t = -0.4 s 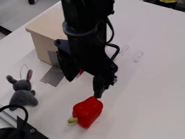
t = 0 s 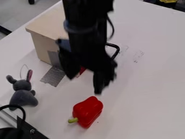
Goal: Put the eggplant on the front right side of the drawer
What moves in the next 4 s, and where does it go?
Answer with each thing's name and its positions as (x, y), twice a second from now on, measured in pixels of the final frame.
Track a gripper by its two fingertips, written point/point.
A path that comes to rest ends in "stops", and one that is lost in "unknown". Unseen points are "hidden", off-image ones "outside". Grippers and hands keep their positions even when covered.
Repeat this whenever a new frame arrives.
purple toy eggplant: hidden hidden hidden (77, 22) (79, 24) (85, 27) (108, 34) (132, 40) (155, 47)
black robot gripper: (71, 79)/(98, 94) (68, 54)/(93, 65) (65, 29)/(88, 37) (64, 11)/(84, 16) (66, 21)/(85, 26) (73, 31)/(91, 36) (97, 37)/(114, 42) (120, 43)/(138, 49) (143, 49)/(161, 55)

